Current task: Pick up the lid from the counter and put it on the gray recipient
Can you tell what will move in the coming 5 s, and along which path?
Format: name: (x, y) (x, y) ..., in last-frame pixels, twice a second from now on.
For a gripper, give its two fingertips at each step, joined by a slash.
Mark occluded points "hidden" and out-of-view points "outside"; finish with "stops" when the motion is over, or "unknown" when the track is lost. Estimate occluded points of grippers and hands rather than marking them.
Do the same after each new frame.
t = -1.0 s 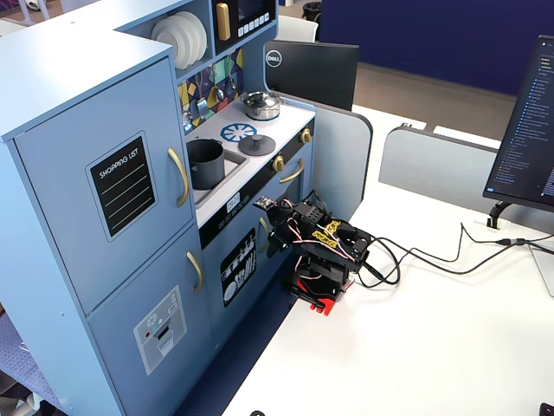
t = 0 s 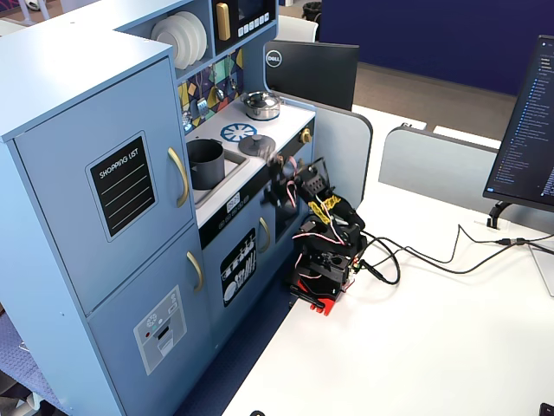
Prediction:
gray lid: (256, 145) (256, 145) (256, 145) (257, 145) (257, 146) (256, 146) (254, 136) (231, 126) (214, 137) (211, 141) (207, 144)
black robot gripper: (261, 205)/(265, 202) (260, 171)/(272, 167) (257, 145)/(276, 140) (252, 148)/(269, 142) (247, 146)/(261, 140) (250, 142)/(258, 139) (246, 132)/(254, 128) (224, 120)/(231, 117) (207, 133)/(213, 130) (203, 140)/(211, 134) (199, 146)/(209, 139)

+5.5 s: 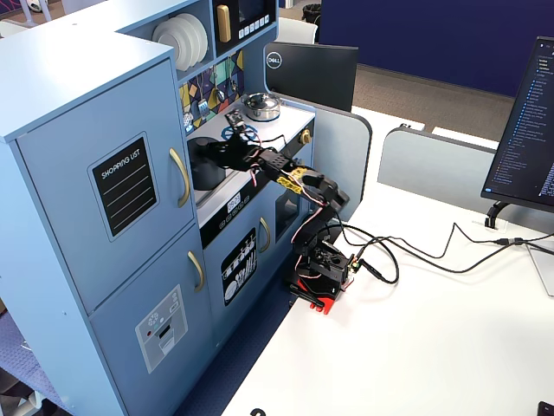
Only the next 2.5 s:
black robot gripper: (196, 152)/(208, 143) (230, 180)/(236, 176) (252, 234)/(255, 232) (259, 251)/(262, 249) (263, 257)/(265, 255) (265, 260)/(267, 258)

